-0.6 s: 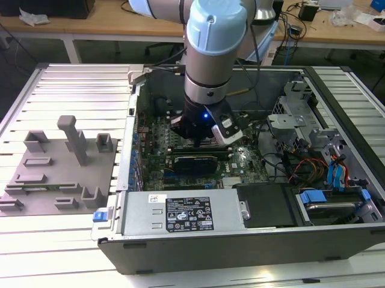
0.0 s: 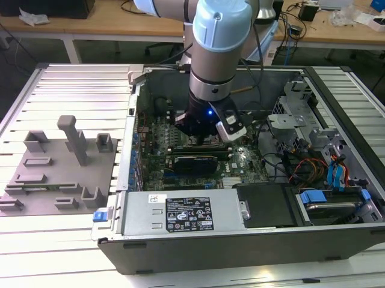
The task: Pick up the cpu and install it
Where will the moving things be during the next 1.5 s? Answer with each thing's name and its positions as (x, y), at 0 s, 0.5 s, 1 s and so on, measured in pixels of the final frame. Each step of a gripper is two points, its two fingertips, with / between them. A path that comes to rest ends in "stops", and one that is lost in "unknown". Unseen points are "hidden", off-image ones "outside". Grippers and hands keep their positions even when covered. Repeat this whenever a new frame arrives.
gripper: (200, 142)/(200, 142) (201, 136)/(201, 136) (202, 134)/(201, 134) (202, 131)/(202, 131)

